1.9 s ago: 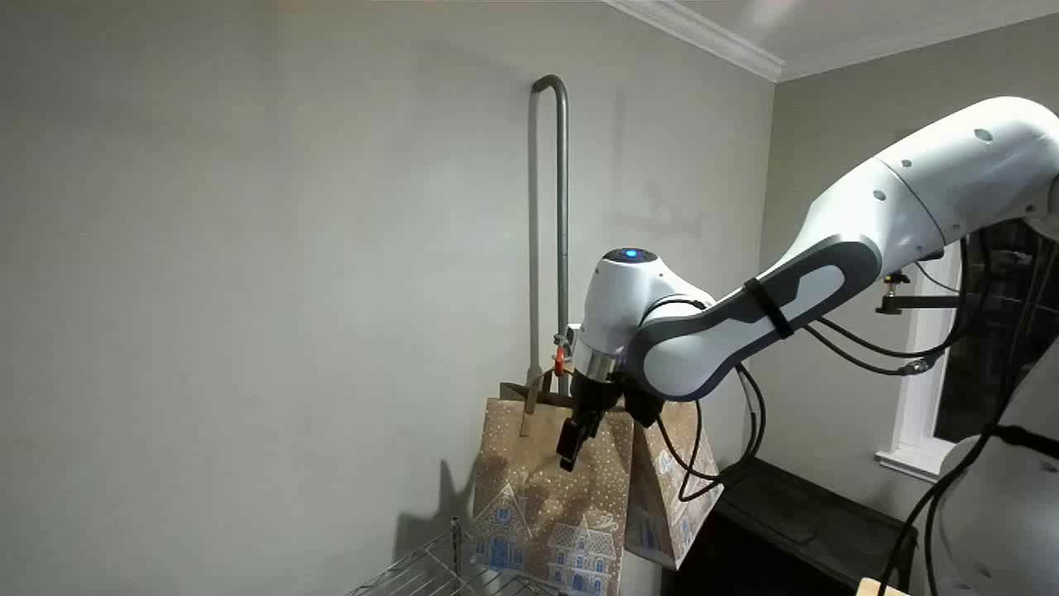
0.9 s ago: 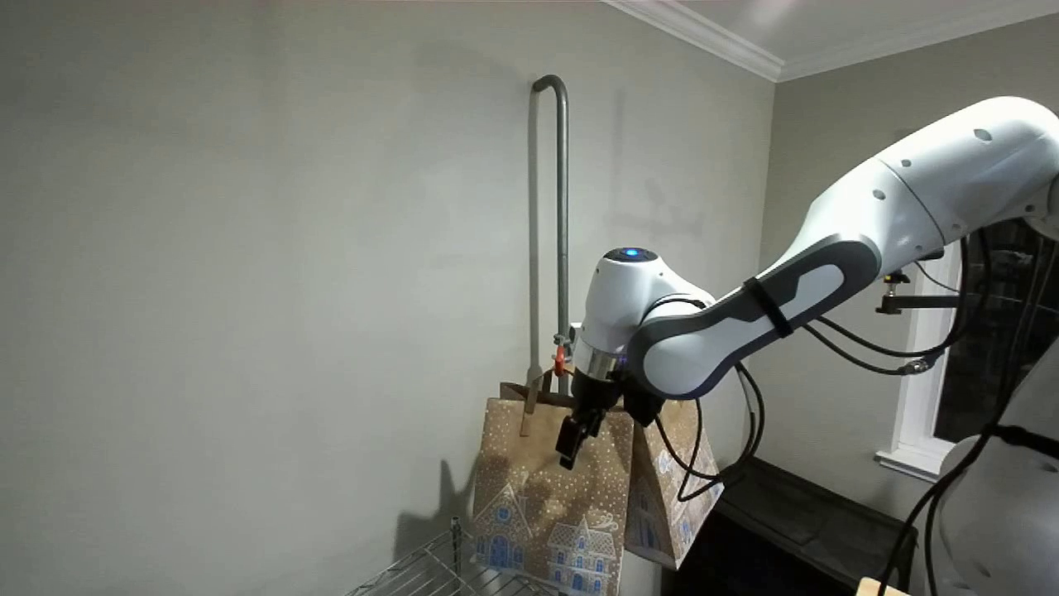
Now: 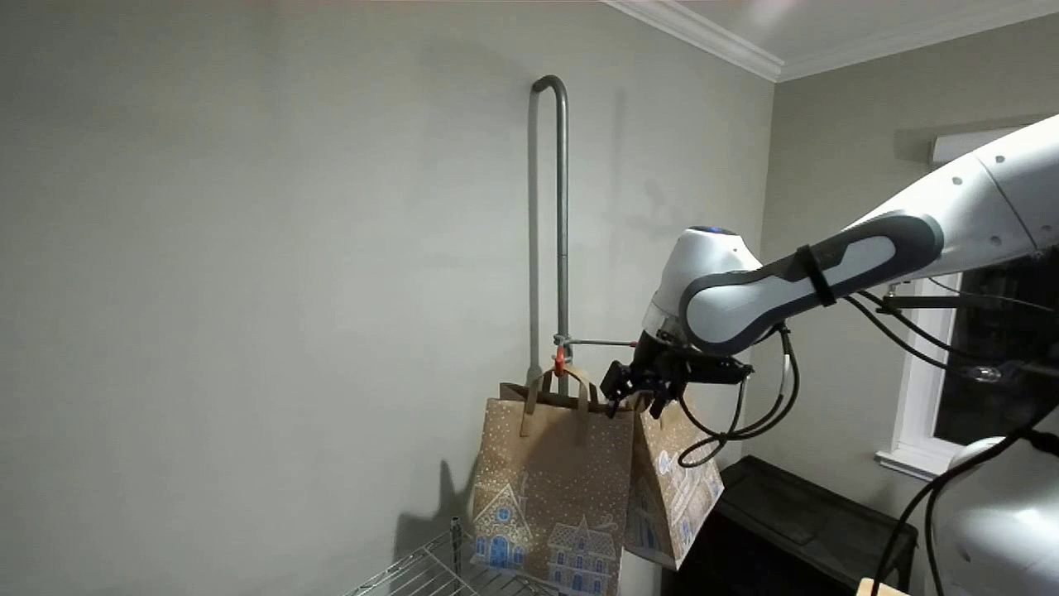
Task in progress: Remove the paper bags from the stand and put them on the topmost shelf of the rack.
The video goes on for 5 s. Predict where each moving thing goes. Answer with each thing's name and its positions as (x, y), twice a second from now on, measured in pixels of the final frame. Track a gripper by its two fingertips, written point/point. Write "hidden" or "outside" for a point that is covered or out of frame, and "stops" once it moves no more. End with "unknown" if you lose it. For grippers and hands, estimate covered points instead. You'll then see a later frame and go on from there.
gripper: (652, 416)/(611, 415) (671, 405)/(627, 395) (671, 405)/(627, 395) (677, 382)/(634, 367) (673, 388)/(632, 368) (680, 384)/(644, 363) (686, 366)/(651, 348) (685, 357)/(650, 343) (671, 361)/(637, 349) (674, 380)/(641, 369) (667, 371)/(635, 359)

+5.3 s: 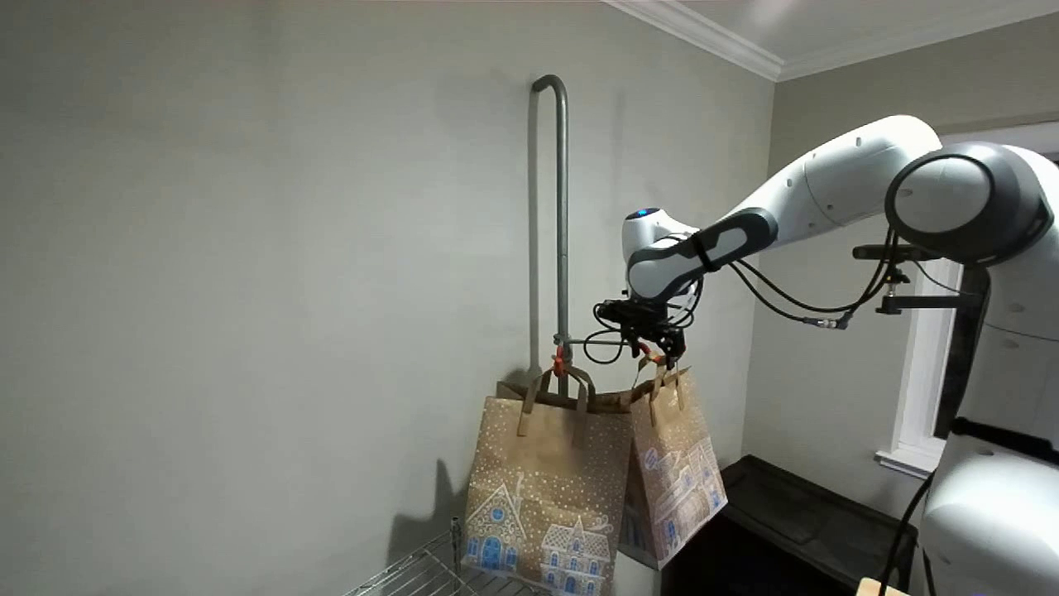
brown paper bag with festive print: (668, 469) (676, 466) (681, 460) (688, 450) (696, 446) (717, 451) (750, 470) (683, 484) (704, 479) (676, 496) (639, 516)
gripper: (670, 367)/(638, 356) (664, 368)/(646, 362) (657, 364)/(654, 363) (676, 353)/(675, 352) (681, 337)/(680, 337) (714, 345)/(712, 344) (732, 349)/(731, 349) (703, 351)/(702, 351) (704, 352)/(703, 352) (669, 375)/(668, 374) (637, 395)/(635, 394)

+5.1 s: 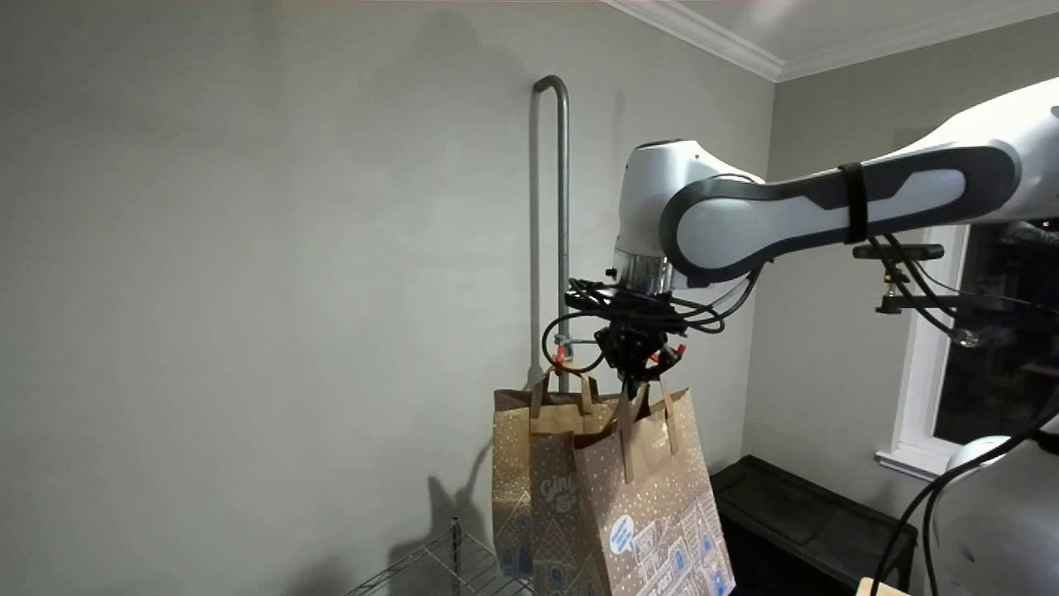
brown paper bag with festive print: (634, 518) (540, 555) (465, 574) (453, 567) (403, 570) (347, 581) (340, 585) (348, 582) stops
gripper: (630, 397)/(628, 396) (536, 429)/(535, 429) (479, 439)/(478, 439) (449, 432)/(447, 433) (402, 443)/(400, 443) (363, 472)/(361, 472) (353, 480)/(352, 480) (363, 469)/(345, 474) (377, 450)/(334, 461) (410, 412)/(360, 425) (469, 405)/(430, 427)

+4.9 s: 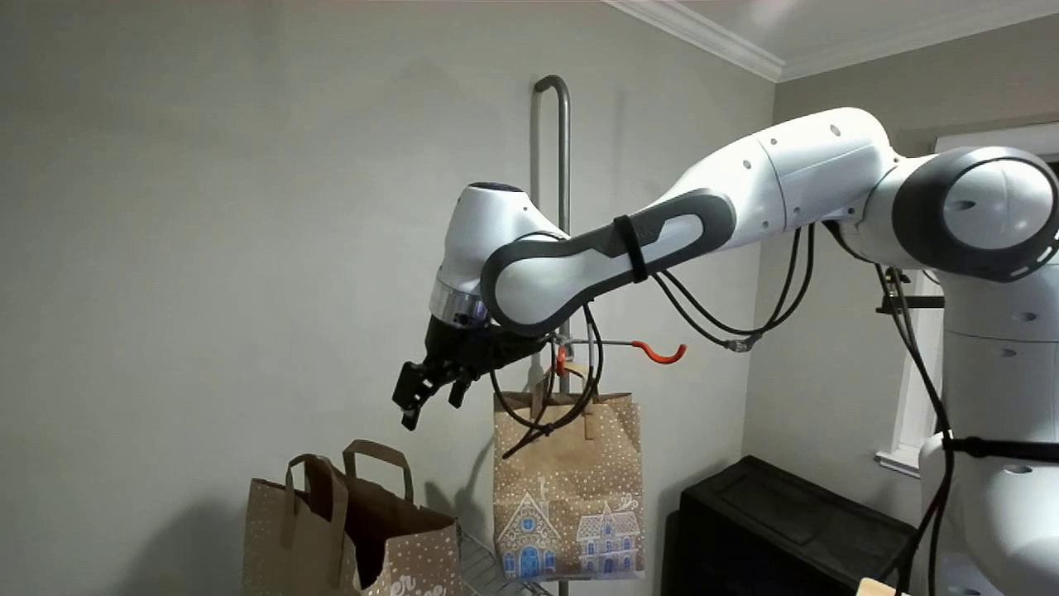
gripper: (453, 405)/(410, 424) (527, 399)/(494, 422) (599, 394)/(566, 412) (618, 387)/(585, 400) (617, 385)/(585, 399) (608, 367)/(585, 384) (586, 380)/(574, 401) (589, 367)/(581, 389) (583, 367)/(577, 384) (577, 371)/(572, 384) (571, 376)/(567, 389)

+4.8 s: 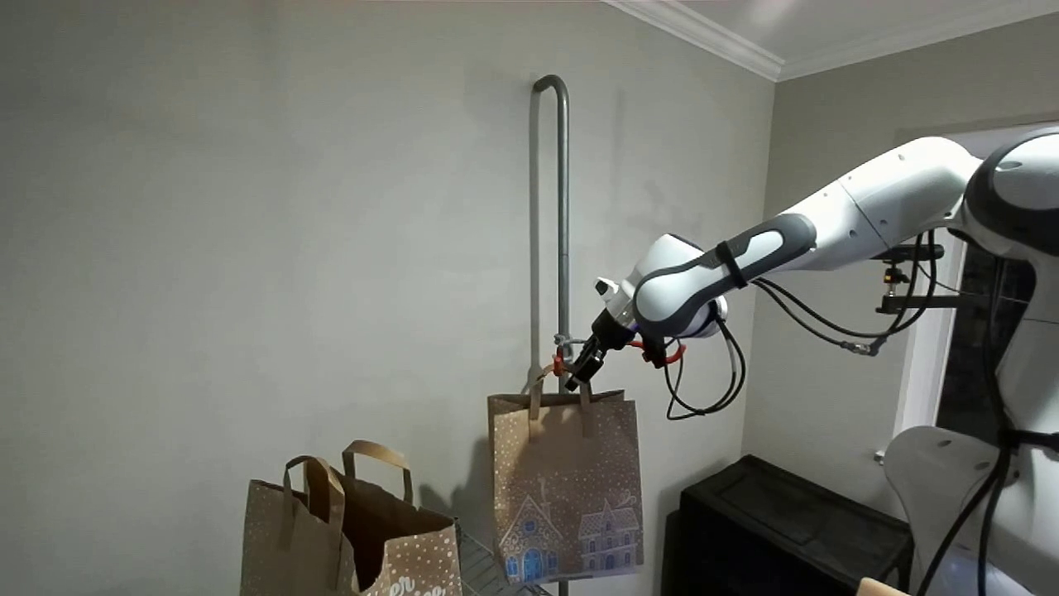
brown paper bag with blue houses: (566, 480) (554, 483) (548, 471) (571, 469) (584, 472) (579, 473) (574, 473) (565, 476) (551, 480) (546, 480) (540, 482)
gripper: (574, 371)/(569, 388) (571, 380)/(569, 387) (570, 379)/(570, 380) (575, 367)/(575, 369) (576, 372)/(575, 373) (574, 368)/(573, 369) (567, 359)/(566, 360) (554, 353)/(553, 353) (545, 367)/(545, 368) (539, 372)/(538, 373) (532, 371)/(531, 371)

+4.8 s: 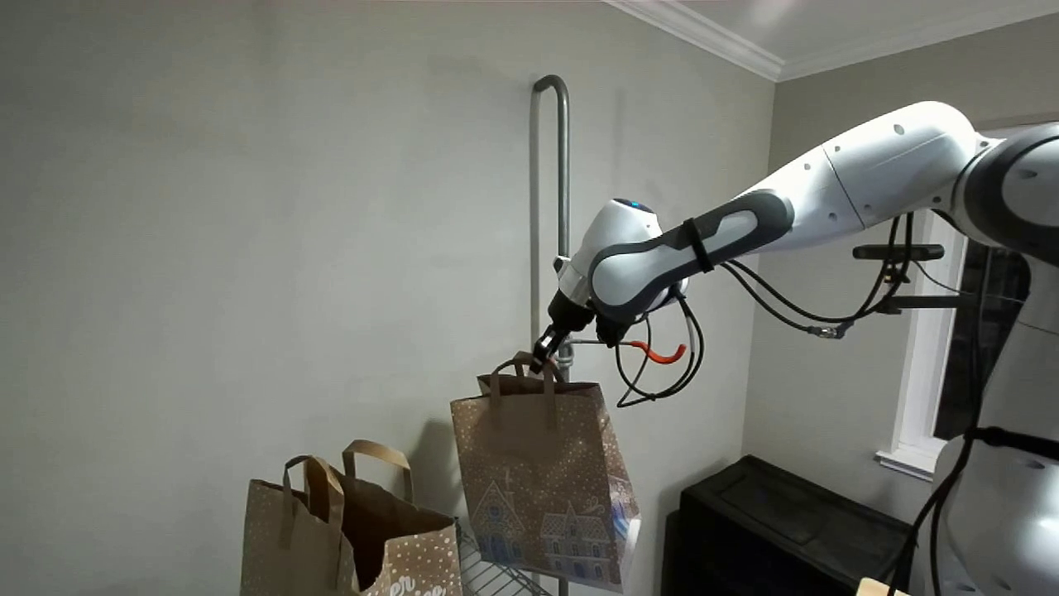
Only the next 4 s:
brown paper bag with blue houses: (543, 477) (537, 491) (530, 505) (512, 511) (491, 516) (474, 522) (470, 533) stops
gripper: (536, 370)/(534, 371) (528, 373)/(526, 374) (515, 379)/(513, 380) (498, 374)/(496, 375) (476, 377)/(474, 378) (461, 393)/(457, 394) (461, 403)/(438, 410) (479, 393)/(441, 407) (505, 355)/(469, 368)

